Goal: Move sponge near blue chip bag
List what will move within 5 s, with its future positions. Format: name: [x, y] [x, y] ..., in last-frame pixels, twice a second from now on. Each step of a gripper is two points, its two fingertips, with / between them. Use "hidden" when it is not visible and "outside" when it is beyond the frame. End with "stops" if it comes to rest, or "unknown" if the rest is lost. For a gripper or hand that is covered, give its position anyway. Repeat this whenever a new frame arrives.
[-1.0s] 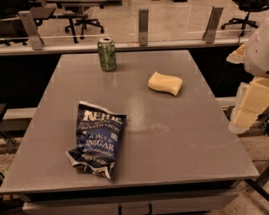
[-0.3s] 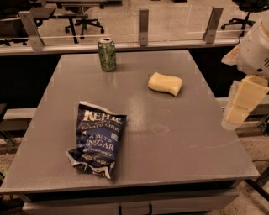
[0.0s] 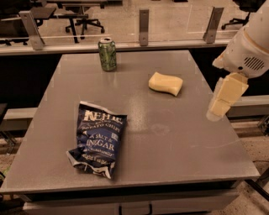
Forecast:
yellow sponge: [165, 84] [165, 84] [165, 84] [165, 84] [165, 84] [164, 84] [163, 85] [161, 88] [154, 93] [142, 108] [137, 119]
robot gripper: [213, 118]/[213, 64] [196, 111]/[202, 66] [183, 107]/[190, 67] [174, 105]/[183, 68] [170, 102]/[178, 66] [169, 96]/[172, 77] [171, 94]/[170, 82] [171, 95]/[167, 84] [166, 101]/[162, 87] [155, 117]/[150, 100] [150, 126]/[144, 109]

